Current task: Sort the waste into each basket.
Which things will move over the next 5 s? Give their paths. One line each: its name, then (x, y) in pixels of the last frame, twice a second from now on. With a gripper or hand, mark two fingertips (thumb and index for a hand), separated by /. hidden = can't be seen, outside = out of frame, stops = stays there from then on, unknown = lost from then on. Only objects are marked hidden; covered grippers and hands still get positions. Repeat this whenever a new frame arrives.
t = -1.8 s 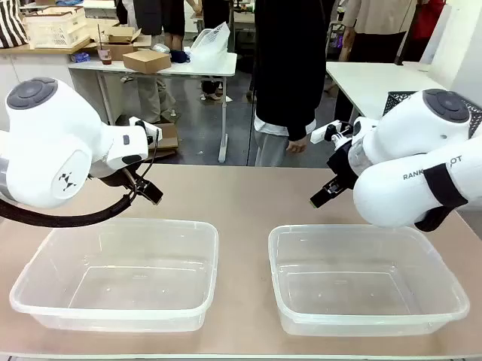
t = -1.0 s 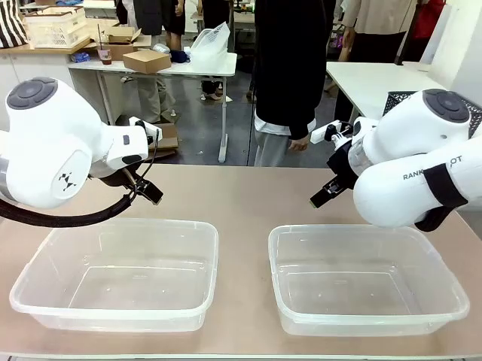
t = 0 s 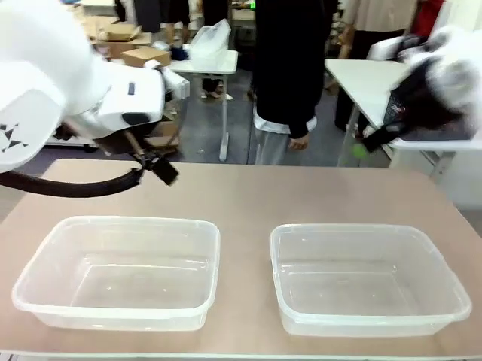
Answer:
dark perforated basket: (433, 118) (433, 118) (433, 118) (432, 117) (423, 128) (410, 149) (400, 167) (402, 175) (404, 183) stops
crushed red can: hidden (403, 115) (403, 115) (403, 114) (398, 121) (389, 134) (382, 146) (383, 155) (384, 164) hidden hidden
crushed red can: hidden (454, 115) (454, 115) (455, 114) (443, 131) (424, 161) (409, 187) (408, 193) (408, 200) stops
clear plastic bottle: hidden hidden hidden hidden hidden hidden (393, 170) (395, 176) (397, 183) stops
hand on the left: (307, 144)/(297, 150) (318, 139)/(310, 145) (371, 117)/(365, 135) (402, 101)/(397, 120) (394, 104)/(389, 116) (382, 111)/(377, 121) (371, 115)/(366, 124) (363, 110)/(362, 119) (355, 105)/(358, 115) outside outside
hand on the right: outside outside outside (453, 85)/(461, 88) (450, 106)/(458, 111) (446, 141)/(453, 149) (438, 164)/(444, 176) (415, 144)/(418, 156) (392, 124)/(393, 136) outside outside
robot's left gripper: (171, 182)/(142, 154) (172, 174)/(141, 140) (157, 128)/(129, 115) outside/(5, 45) outside outside outside outside outside outside outside
robot's right gripper: (390, 138)/(361, 153) (437, 143)/(406, 161) (405, 159)/(393, 151) outside outside outside outside outside (388, 139)/(395, 75) (282, 243)/(246, 217) (272, 249)/(235, 224)

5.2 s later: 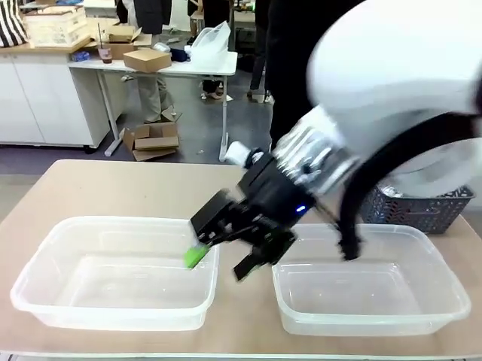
clear plastic bin: (115, 274) (115, 274) (115, 274) (115, 274) (115, 274) (115, 274) (113, 273) (111, 267) (111, 260) (117, 248) (136, 229)
crushed red can: (407, 201) (414, 202) (416, 197) (400, 196) (407, 203) hidden hidden hidden hidden hidden hidden
clear plastic bottle: (397, 184) (403, 187) (403, 187) (410, 184) (404, 189) hidden hidden hidden hidden hidden hidden
hand on the left: outside (386, 167)/(383, 187) outside (381, 156)/(376, 165) outside outside outside outside outside outside outside
hand on the right: outside (407, 173)/(423, 176) (419, 184)/(405, 193) (392, 177)/(397, 185) outside outside outside outside outside outside outside
robot's left gripper: outside (34, 205)/outside (37, 204)/outside (62, 246)/(24, 253) (64, 255)/(25, 264) (66, 257)/(27, 266) (55, 266)/(45, 268) (54, 266)/(46, 268) (50, 262)/(48, 263) (63, 232)/(61, 232) (96, 195)/(94, 195)
robot's right gripper: (239, 276)/(193, 259) (215, 288)/(167, 280) (216, 291)/(167, 284) (219, 290)/(173, 277) (224, 295)/(178, 283) (223, 285)/(177, 279) (211, 282)/(200, 281) (214, 279)/(205, 279) (205, 278)/(203, 278) (222, 258)/(220, 258) (266, 229)/(264, 228)

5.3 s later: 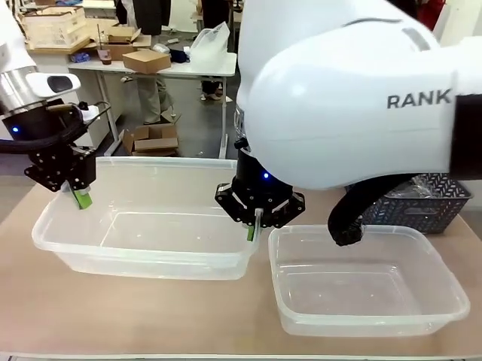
clear plastic bin: (148, 218) (205, 207) (241, 180) (250, 186) (252, 196) (252, 201) stops
crushed red can: hidden hidden hidden hidden hidden hidden hidden (291, 141) (242, 195) (243, 199) (244, 199)
clear plastic bottle: (407, 189) (404, 188) (402, 185) (402, 183) stops
hand on the left: outside (391, 170)/(389, 193) outside outside outside outside (346, 123)/(344, 138) (293, 125)/(286, 144) (289, 149)/(282, 159) (327, 126)/(333, 132) (289, 139)/(286, 145)
hand on the right: outside (380, 147)/(388, 158) (390, 150)/(398, 163) (395, 153)/(400, 162) (400, 153)/(403, 161) (403, 153)/(407, 162) outside outside outside (392, 159)/(396, 166) outside
robot's left gripper: (87, 206)/(85, 207) (126, 206)/(124, 206) (169, 174)/(167, 174) (173, 175)/(171, 176) (175, 190)/(173, 190) stops
robot's right gripper: (255, 237)/(253, 237) (300, 216)/(297, 216) (340, 193)/(337, 192) (340, 196)/(338, 196) (341, 216)/(338, 215) stops

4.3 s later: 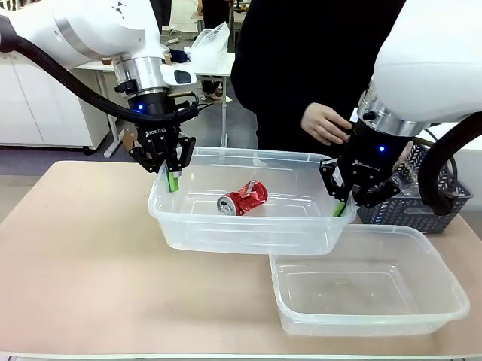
clear plastic bin: (252, 201) (252, 201) (252, 201) (252, 201) (252, 201) (252, 201) (252, 201) (251, 197) (250, 181) (242, 141) (240, 133)
crushed red can: (242, 199) (244, 199) (245, 199) (245, 199) (245, 200) (238, 199) (230, 198) (230, 194) (230, 178) (225, 142) (224, 135)
crushed dark blue can: hidden hidden (261, 162) (259, 190) (258, 197) (256, 208) (255, 219) (257, 219) (256, 202) (253, 161) (251, 152)
crushed red can: hidden hidden hidden hidden (313, 105) (302, 154) (294, 203) (303, 201) (298, 186) (287, 150) (283, 142)
hand on the left: (343, 120)/(352, 127) (304, 133)/(304, 140) (265, 146)/(257, 152) (271, 148)/(269, 160) (301, 102)/(315, 125) (298, 97)/(309, 115) (288, 106)/(292, 116) (271, 122)/(275, 135) (216, 102)/(235, 140) (204, 91)/(215, 114) (204, 91)/(212, 108)
hand on the right: (392, 159)/(396, 166) outside outside outside (325, 94)/(336, 128) (337, 100)/(345, 120) (346, 105)/(352, 113) (334, 105)/(333, 117) (331, 106)/(304, 147) (314, 106)/(298, 135) (308, 105)/(297, 132)
robot's left gripper: (176, 191)/(174, 192) (176, 191)/(174, 192) (176, 191)/(174, 192) (176, 191)/(174, 192) (176, 191)/(174, 192) (176, 191)/(174, 192) (176, 191)/(174, 192) (176, 191)/(174, 192) (179, 178)/(177, 179) (181, 128)/(179, 129) (181, 129)/(179, 129)
robot's right gripper: (340, 217)/(337, 216) (340, 217)/(337, 216) (340, 217)/(337, 216) (340, 217)/(337, 216) (340, 217)/(337, 216) (340, 217)/(337, 216) (340, 217)/(337, 216) (340, 217)/(337, 216) (336, 202)/(334, 201) (315, 149)/(313, 148) (307, 146)/(306, 145)

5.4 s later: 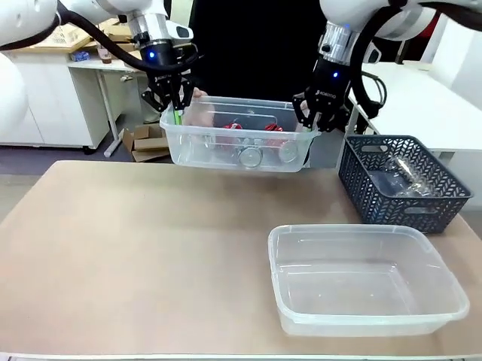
clear plastic bin: (240, 134) (240, 134) (242, 134) (244, 139) (244, 140) (242, 141) (234, 138) (214, 130) (190, 123) (129, 142) (71, 175)
crushed red can: (224, 135) (224, 135) (225, 135) (228, 139) (228, 140) (226, 141) (219, 138) (208, 129) (193, 124) (148, 138) (111, 161)
crushed dark blue can: (250, 152) (250, 152) (252, 151) (254, 156) (254, 156) (251, 156) (241, 152) (224, 145) (196, 137) (131, 149) (78, 177)
crushed red can: (282, 142) (282, 142) (284, 142) (284, 146) (283, 147) (280, 147) (269, 142) (249, 138) (210, 139) (130, 164) (73, 202)
hand on the left: (205, 92)/(213, 109) (205, 93)/(213, 110) (206, 94)/(215, 111) (208, 98)/(216, 114) (209, 98)/(217, 114) (206, 99)/(215, 120) (194, 99)/(208, 131) (183, 96)/(200, 128) outside outside (114, 120)/(90, 143)
hand on the right: (305, 104)/(296, 132) (305, 103)/(296, 132) (306, 103)/(297, 133) (313, 107)/(295, 139) (311, 107)/(295, 140) (308, 107)/(292, 140) (291, 107)/(280, 138) (264, 108)/(257, 137) (254, 104)/(243, 134) (270, 105)/(257, 127) (286, 118)/(275, 131)
robot's left gripper: (180, 128)/(179, 129) (180, 128)/(179, 129) (189, 125)/(178, 128) (199, 113)/(171, 119) (198, 112)/(165, 117) (198, 113)/(165, 119) (202, 110)/(169, 116) (206, 104)/(169, 111) (180, 164)/(133, 165) (195, 146)/(150, 149) (230, 203)/(190, 201)
robot's right gripper: (307, 145)/(305, 144) (307, 145)/(305, 144) (314, 139)/(301, 135) (329, 138)/(298, 129) (338, 132)/(301, 120) (337, 134)/(300, 122) (337, 131)/(300, 118) (405, 143)/(363, 119) outside/(458, 172) outside/(434, 158) outside/(434, 199)

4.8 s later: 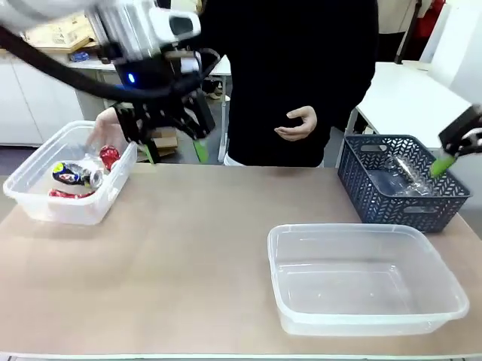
clear plastic bin: (368, 279) (371, 279) (372, 280) (375, 280) (383, 280) (383, 280) (383, 280) (383, 280) (383, 280) (381, 276) (380, 271)
crushed dark blue can: (77, 174) (80, 182) stops
crushed red can: (71, 199) (77, 206) stops
clear plastic bottle: (401, 180) (401, 180) (401, 180) (401, 180) (401, 180) (400, 183) (399, 185) (399, 187) (391, 183) stops
hand on the left: (114, 120)/(90, 143) outside outside (313, 120)/(312, 130) (393, 170)/(395, 192) (386, 165)/(386, 187) (379, 160)/(377, 181) (398, 180)/(407, 196) (397, 155)/(395, 180) (389, 165)/(383, 179) (383, 161)/(379, 178)
hand on the right: (287, 115)/(275, 129) (284, 122)/(275, 134) (289, 118)/(282, 129) (371, 135)/(382, 134) (392, 158)/(409, 168) (390, 157)/(411, 173) (389, 156)/(413, 178) (393, 168)/(413, 171) (407, 173)/(421, 174) (389, 158)/(413, 175) (386, 164)/(414, 175)
robot's left gripper: (207, 166)/(165, 167) (255, 252)/(218, 246) (259, 246)/(222, 241) (259, 246)/(221, 242) (264, 247)/(223, 239) (289, 244)/(252, 235) (309, 257)/(272, 248) (305, 261)/(268, 253) (284, 263)/(281, 263) (284, 262)/(280, 261) (287, 259)/(284, 258)
robot's right gripper: outside/(435, 180) (469, 220)/(416, 209) (462, 220)/(410, 212) (430, 247)/(385, 242) (438, 250)/(393, 246) (469, 226)/(421, 219) outside/(435, 240) (453, 260)/(411, 260) (431, 267)/(430, 267) (446, 268)/(442, 268) (443, 268)/(441, 268)

